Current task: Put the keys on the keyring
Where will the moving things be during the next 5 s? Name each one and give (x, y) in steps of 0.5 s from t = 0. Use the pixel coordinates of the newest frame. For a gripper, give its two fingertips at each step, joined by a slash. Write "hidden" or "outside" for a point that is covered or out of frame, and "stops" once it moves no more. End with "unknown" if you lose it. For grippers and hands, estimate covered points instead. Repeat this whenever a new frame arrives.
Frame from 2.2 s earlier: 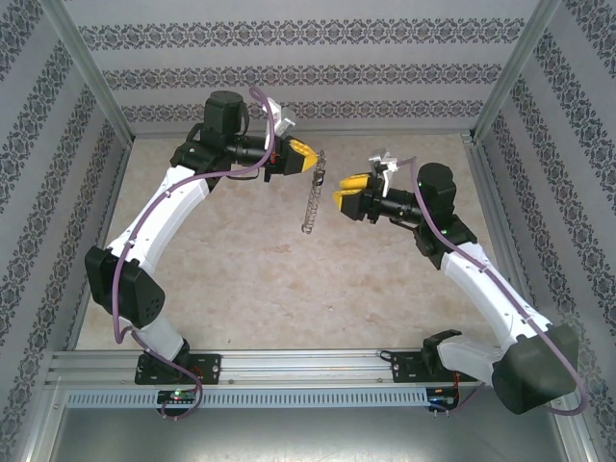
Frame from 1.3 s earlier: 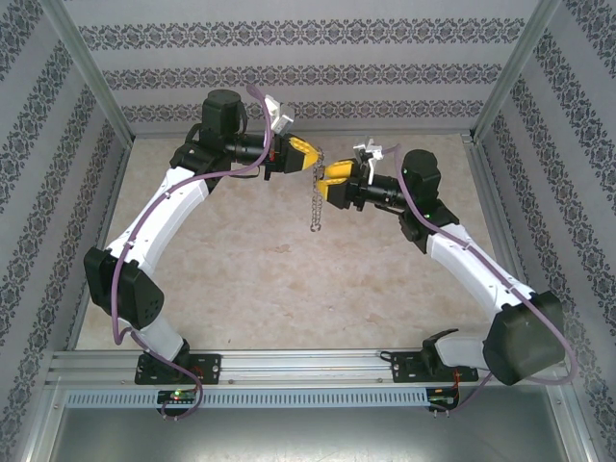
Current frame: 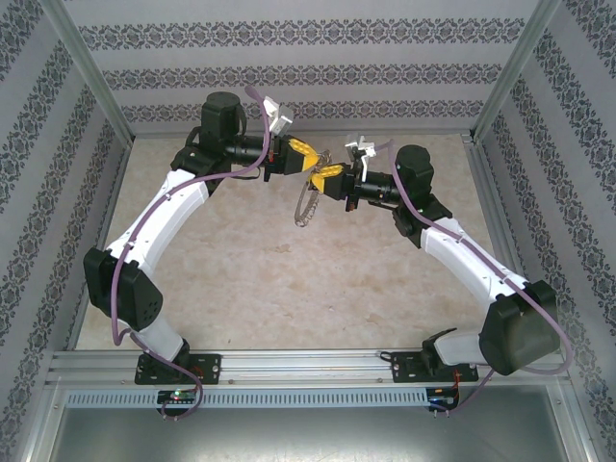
metal oval plate with keyrings: (312, 189) (315, 189) (317, 191) (312, 188) (309, 189) (316, 187) (320, 188) (317, 187) (314, 185) (302, 179) (295, 191)
key with black tag: (313, 183) (316, 182) (322, 177) (322, 175) (325, 169) (326, 167) (325, 167) (323, 167) (321, 167) (318, 174) (318, 204)
robot's left gripper: (317, 158)/(317, 159) (316, 160)/(316, 160) (315, 159)/(315, 159) (315, 159)/(315, 159) (315, 160)/(315, 160) (315, 158)/(315, 158) (301, 153)/(305, 160) (264, 151)/(277, 160) (248, 158)/(264, 164) (248, 160)/(264, 166) (253, 159)/(269, 164)
robot's right gripper: (313, 178)/(313, 178) (318, 176)/(318, 176) (323, 170)/(323, 169) (324, 168)/(324, 167) (326, 160)/(326, 160) (324, 158)/(324, 158) (331, 158)/(332, 158) (328, 163)/(329, 162) (319, 160)/(320, 160) (314, 158)/(315, 158) (319, 198)/(320, 198)

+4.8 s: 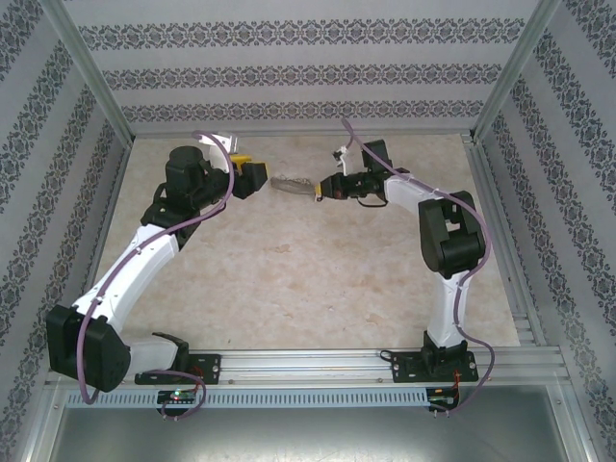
metal oval plate with keyrings: (294, 186) (297, 199) (302, 210) stops
key with black tag: (318, 197) (319, 215) (319, 236) (310, 246) (304, 253) stops
robot's left gripper: (251, 160)/(267, 164) (257, 164)/(274, 168) (265, 183)/(288, 180) (277, 193)/(300, 187) (282, 192)/(305, 185) (282, 192)/(305, 185) (270, 171)/(296, 171) (220, 167)/(257, 174) (179, 212)/(215, 215) (182, 222)/(216, 223) (181, 211)/(214, 212)
robot's right gripper: (317, 190)/(317, 190) (318, 208)/(318, 208) (317, 230)/(317, 230) (309, 248)/(313, 249) (301, 255)/(309, 256) (306, 250)/(315, 250) (336, 213)/(354, 212) (402, 178)/(436, 184) (415, 202)/(449, 210) (408, 202)/(443, 205) (402, 208)/(434, 209)

